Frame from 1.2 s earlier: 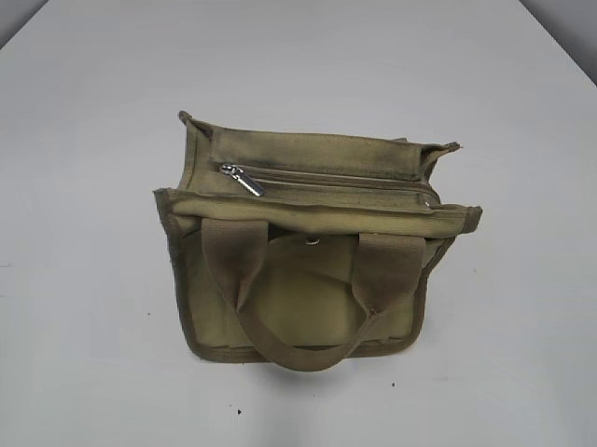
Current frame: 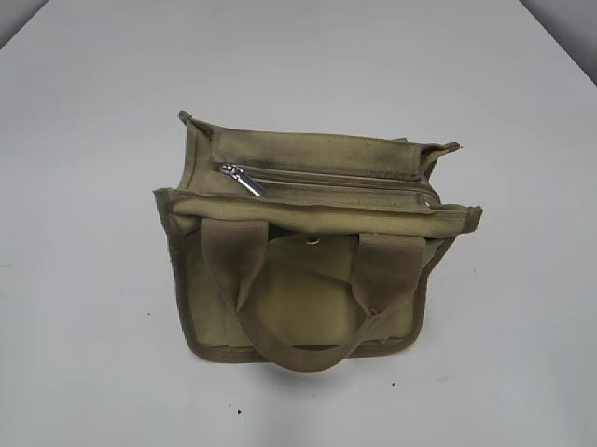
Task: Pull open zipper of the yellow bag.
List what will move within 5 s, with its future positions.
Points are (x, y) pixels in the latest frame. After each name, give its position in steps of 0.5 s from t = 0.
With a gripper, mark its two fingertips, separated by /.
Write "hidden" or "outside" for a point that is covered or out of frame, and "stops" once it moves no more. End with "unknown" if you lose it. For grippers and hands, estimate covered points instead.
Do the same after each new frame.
yellow canvas zipper bag: (311, 242) (311, 242) (311, 242) (311, 242) (313, 242) (316, 241) (318, 241) (318, 241) (318, 241) (325, 241) (331, 232)
robot's left gripper: outside outside (34, 133)/(61, 102) (191, 154)/(218, 127) (216, 149)/(237, 126) (234, 138)/(244, 128) (241, 129)/(241, 128) (243, 125)/(244, 124) (247, 124)/(248, 123) (252, 122)/(252, 121) (252, 118)/(252, 117)
robot's right gripper: outside outside outside (458, 180)/(500, 140) (313, 218)/(329, 171) (219, 124)/(251, 86) (235, 168)/(260, 129) (249, 183)/(263, 160) (260, 190)/(260, 189) (326, 190)/(327, 190) (427, 171)/(427, 171)

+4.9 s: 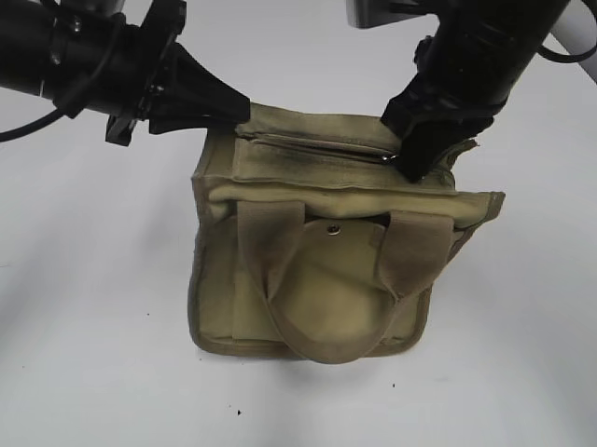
yellow canvas zipper bag: (331, 232) (333, 234) (334, 235) (326, 239) (317, 241) stops
robot's left gripper: (252, 118)/(253, 117) (253, 118)/(253, 118) (253, 119)/(253, 119) (247, 125)/(260, 108) (104, 51)/(139, 30) outside stops
robot's right gripper: (410, 174)/(410, 174) (477, 189)/(477, 189) (489, 182)/(489, 182) (476, 179)/(519, 163) (550, 134)/outside outside outside outside outside outside outside

